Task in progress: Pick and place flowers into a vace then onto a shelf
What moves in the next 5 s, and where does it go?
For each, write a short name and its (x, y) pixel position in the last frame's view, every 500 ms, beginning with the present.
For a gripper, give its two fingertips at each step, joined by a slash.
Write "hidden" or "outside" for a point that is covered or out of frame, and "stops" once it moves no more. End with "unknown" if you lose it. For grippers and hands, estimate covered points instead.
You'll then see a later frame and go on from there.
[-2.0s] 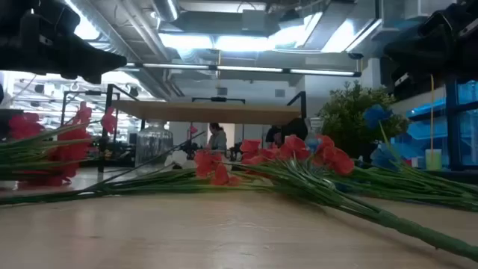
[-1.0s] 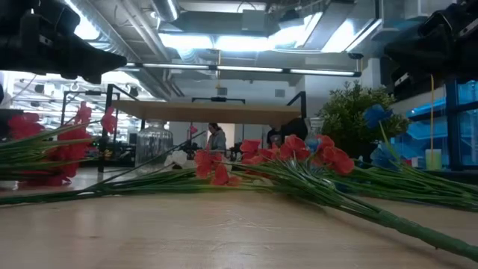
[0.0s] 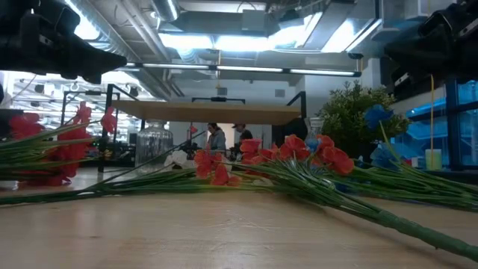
robot's left gripper: (125, 61)/(125, 61) (125, 61)/(125, 61) (125, 61)/(125, 61) (125, 61)/(125, 61) (125, 61)/(125, 60) (130, 54)/(130, 54) (138, 51)/(138, 51) (139, 51)/(139, 51) (141, 52)/(141, 52) (142, 51)/(142, 51) (143, 46)/(143, 46)
robot's right gripper: (387, 40)/(386, 41) (387, 40)/(386, 41) (387, 40)/(386, 41) (387, 40)/(386, 41) (387, 48)/(386, 49) (372, 56)/(372, 56) (361, 60)/(361, 60) (381, 41)/(381, 41) (433, 10)/(433, 10) (451, 24)/(451, 25) (442, 38)/(440, 42)

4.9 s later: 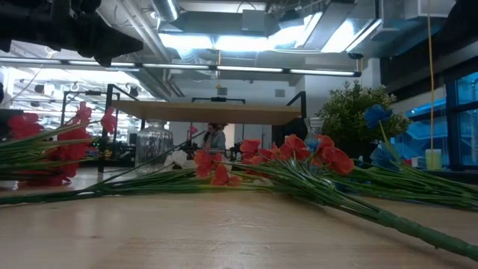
blue flower bunch: (394, 173) (394, 173) (394, 173) (394, 173) (394, 173) (394, 173) (394, 173) (383, 172) (385, 170) (390, 139) (394, 109)
robot's right gripper: (440, 35)/(440, 36) (450, 47)/(442, 68) (472, 88)/(458, 112) (443, 164)/(444, 164) (442, 169)/(447, 171) (440, 200)/(446, 194) (435, 202)/(442, 196) (445, 202)/(447, 200) (458, 194)/(458, 194) (465, 154)/(466, 154) (471, 103)/(471, 103)

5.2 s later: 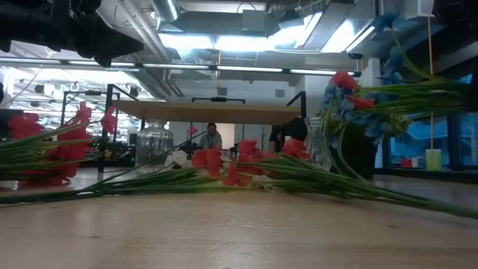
blue flower bunch: (396, 97) (392, 70) (387, 27) (378, 19) (361, 21) (351, 26) (348, 26) (347, 21) (347, 16) (355, 51) (347, 80)
red flower bunch: (311, 173) (311, 172) (311, 171) (311, 171) (311, 170) (312, 165) (314, 158) (312, 161) (310, 170) stops
robot's left gripper: (143, 47)/(143, 47) (143, 47)/(143, 47) (141, 43)/(141, 42) (141, 42)/(141, 42) (141, 42)/(141, 42) (141, 42)/(141, 42) (141, 42)/(141, 42) (138, 39)/(138, 39) stops
robot's right gripper: (474, 100)/(474, 100) (460, 89)/(460, 89) (434, 21)/(434, 22) outside outside outside outside outside (419, 5)/(419, 5) (394, 58)/(394, 58) (381, 92)/(381, 92)

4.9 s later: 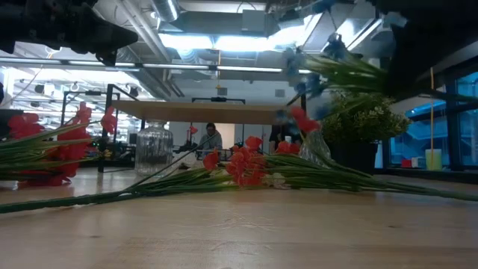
blue flower bunch: (351, 78) (332, 86) (330, 74) (348, 34) (361, 16) (384, 15) (363, 20) (332, 26) (314, 27) (306, 30) (298, 33)
robot's left gripper: (137, 38)/(137, 38) (137, 38)/(137, 38) (137, 38)/(137, 38) (137, 38)/(137, 38) (137, 38)/(137, 38) (137, 38)/(137, 38) (137, 38)/(137, 38) (142, 46)/(142, 45) stops
robot's right gripper: (385, 88)/(386, 88) (354, 95)/(355, 95) (346, 96)/(346, 96) (365, 33)/(365, 33) (386, 28)/(386, 29) outside outside outside (304, 2)/(304, 3) (296, 18)/(296, 18) (291, 34)/(291, 34)

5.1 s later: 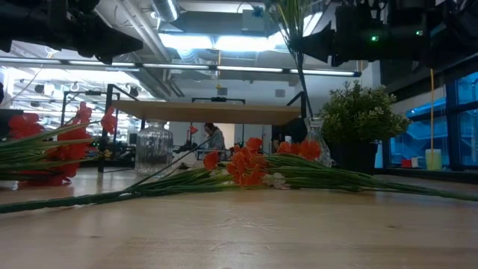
blue flower bunch: (297, 34) (303, 37) (308, 42) (303, 49) (307, 53) (311, 57) (311, 59) (310, 60) (309, 59) (317, 58) (320, 58)
robot's right gripper: (290, 36)/(290, 36) (301, 42)/(301, 42) (303, 50)/(303, 50) (300, 65)/(300, 65) (305, 73)/(305, 74) (304, 72)/(306, 75) (304, 67)/(308, 73) (296, 69)/(302, 75) (298, 73)/(307, 76) (311, 69)/(318, 73) (325, 70)/(331, 75)

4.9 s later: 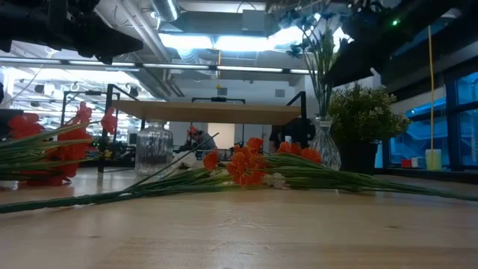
blue flower bunch: (320, 58) (319, 58) (318, 59) (318, 59) (326, 62) (346, 72) (353, 72) stops
robot's right gripper: (324, 74)/(331, 78) (345, 71)/(351, 77) (366, 69)/(370, 76) (371, 43)/(371, 44) (376, 8)/(375, 8) (380, 37)/(380, 38) (377, 36)/(374, 44) (368, 93)/(364, 97) (364, 128)/(367, 128) (352, 167)/(357, 163) (340, 178)/(347, 173)

